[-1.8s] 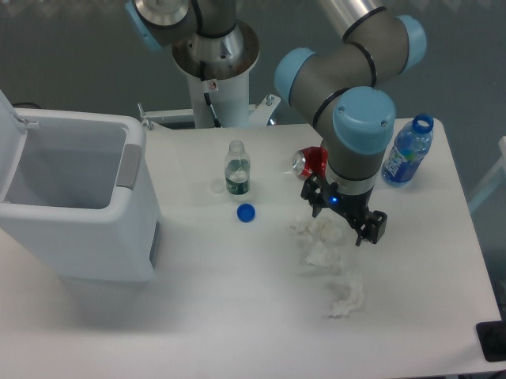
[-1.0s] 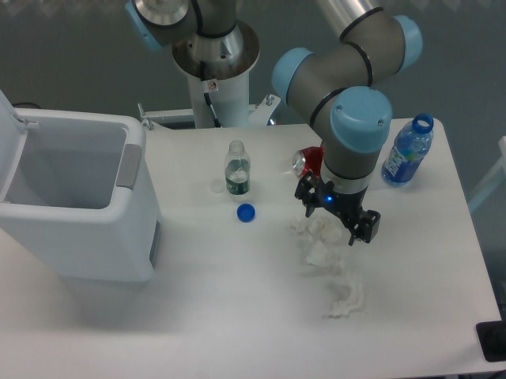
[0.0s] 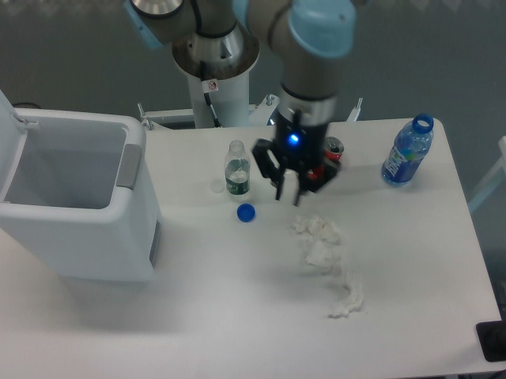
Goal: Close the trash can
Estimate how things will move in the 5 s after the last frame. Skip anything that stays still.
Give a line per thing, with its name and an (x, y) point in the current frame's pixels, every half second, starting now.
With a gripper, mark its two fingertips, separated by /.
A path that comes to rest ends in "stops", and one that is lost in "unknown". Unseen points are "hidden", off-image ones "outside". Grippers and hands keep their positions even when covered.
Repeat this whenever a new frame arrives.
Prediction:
white trash can lid: (6, 142) (6, 142) (6, 142) (6, 142) (6, 142) (6, 142) (6, 142) (6, 142) (6, 139) (6, 135) (7, 129)
gripper: (299, 202)/(283, 198) (222, 156)/(222, 156) (119, 119)/(119, 119) (31, 60)/(31, 60) outside outside outside outside outside outside outside

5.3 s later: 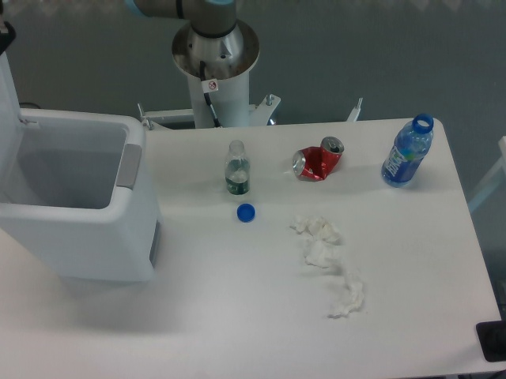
white trash can lid: (7, 126) (12, 129) (18, 134) (33, 144) (44, 152) (52, 157) (54, 159) stops
gripper: outside outside (18, 107)/(18, 107) (48, 130)/(48, 130) (67, 138)/(67, 138) (84, 161)/(84, 161) (101, 168)/(101, 168) (102, 169)/(102, 169) (103, 172)/(103, 172) (106, 176)/(106, 176) (106, 176)/(106, 176)

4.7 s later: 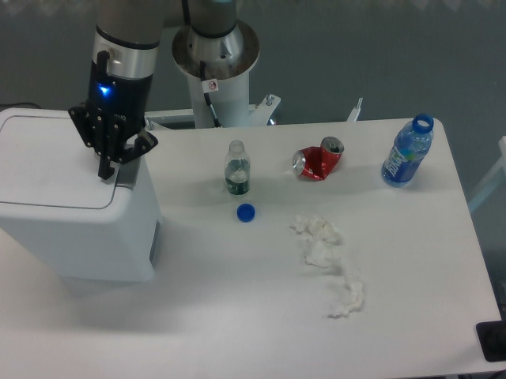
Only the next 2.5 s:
gripper: (106, 176)/(106, 176) (106, 176)/(106, 176) (107, 178)/(107, 178) (110, 179)/(107, 177) (200, 182)/(143, 164) (277, 211)/(231, 192)

